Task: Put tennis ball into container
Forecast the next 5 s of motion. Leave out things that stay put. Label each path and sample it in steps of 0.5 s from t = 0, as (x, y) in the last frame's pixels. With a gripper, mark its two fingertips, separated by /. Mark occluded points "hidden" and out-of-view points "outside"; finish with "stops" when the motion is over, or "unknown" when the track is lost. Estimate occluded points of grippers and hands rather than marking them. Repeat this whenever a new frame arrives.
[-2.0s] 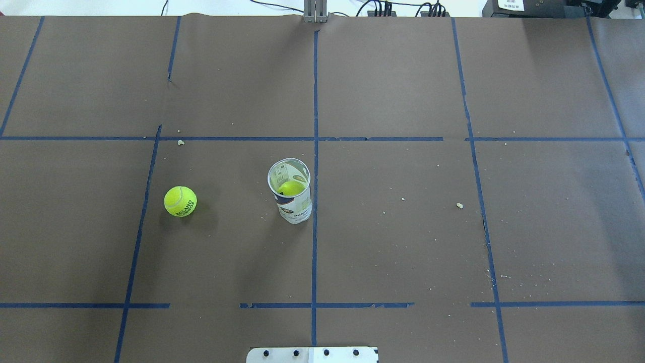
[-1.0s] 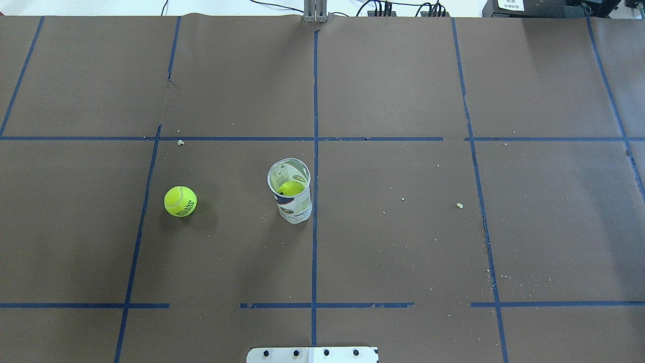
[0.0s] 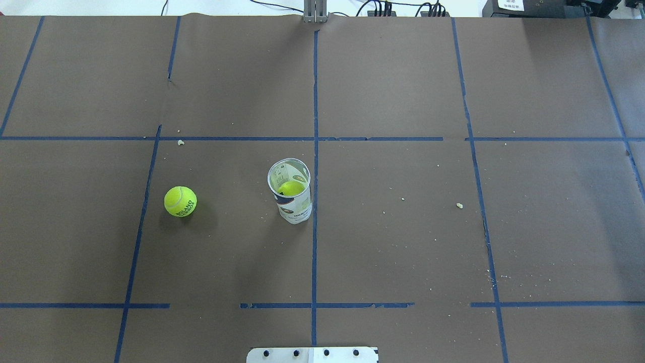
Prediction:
yellow tennis ball: (180, 202) (180, 202) (180, 202) (180, 202) (180, 202) (180, 202) (180, 202) (181, 192) (183, 179) (194, 167) (234, 156)
robot's left gripper: outside (70, 135)/(110, 129) (125, 168)/(164, 163) (155, 186)/(193, 181) (159, 195)/(197, 191) (162, 200)/(199, 196) (164, 202)/(201, 198) (173, 202)/(199, 199) (161, 186)/(192, 181) (182, 170)/(217, 162) (240, 159)/(274, 148)

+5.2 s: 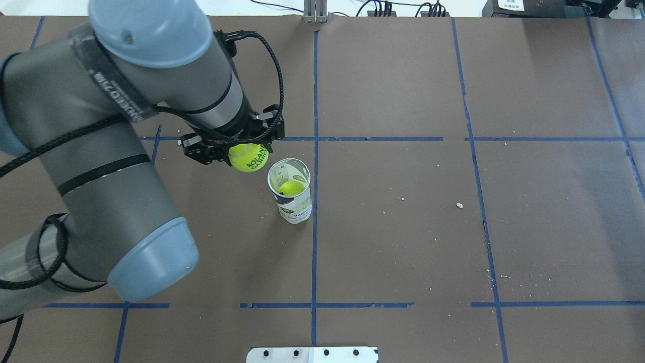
yellow tennis ball: (248, 152) (284, 170) (289, 180) stops
robot's left gripper: (255, 163)/(289, 152) (269, 173)/(301, 163) (263, 174)/(308, 160) (254, 173)/(302, 159) (188, 135)/(236, 132) (66, 93)/(111, 103) outside outside outside outside outside

